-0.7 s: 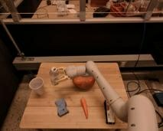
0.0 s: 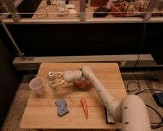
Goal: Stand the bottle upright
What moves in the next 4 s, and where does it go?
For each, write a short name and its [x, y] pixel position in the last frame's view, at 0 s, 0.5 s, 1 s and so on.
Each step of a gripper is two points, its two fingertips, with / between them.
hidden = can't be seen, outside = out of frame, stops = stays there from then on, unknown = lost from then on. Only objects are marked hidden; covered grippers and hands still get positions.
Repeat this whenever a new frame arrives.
clear plastic bottle: [52, 81] [53, 82] [54, 83] stops
robot's right gripper: [52, 79]/[52, 78] [54, 81]/[54, 80] [55, 81]/[54, 80] [54, 81]/[54, 80] [54, 82]/[54, 80] [55, 88]/[53, 77] [56, 90]/[54, 76] [57, 90]/[54, 77] [62, 87]/[60, 74]

